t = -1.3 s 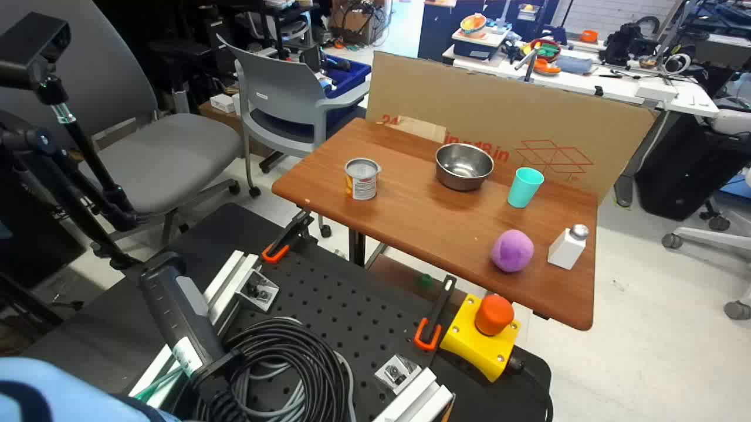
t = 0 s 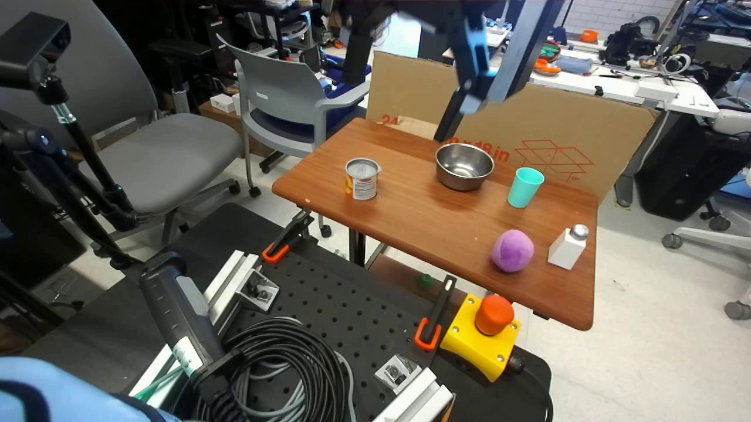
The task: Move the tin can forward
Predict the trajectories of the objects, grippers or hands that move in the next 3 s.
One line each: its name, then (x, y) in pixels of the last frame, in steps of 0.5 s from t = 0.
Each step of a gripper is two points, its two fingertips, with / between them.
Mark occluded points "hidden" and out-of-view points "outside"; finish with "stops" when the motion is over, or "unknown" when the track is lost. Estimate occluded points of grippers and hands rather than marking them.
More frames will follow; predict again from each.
tin can: (361, 178) (361, 178) hidden hidden hidden hidden (402, 156)
black two-finger gripper: (351, 80)/(439, 141) (322, 201)/(389, 246) (315, 235)/(369, 268) (328, 227)/(373, 252) (351, 210)/(389, 230) (374, 192)/(409, 209) (388, 182)/(421, 197)

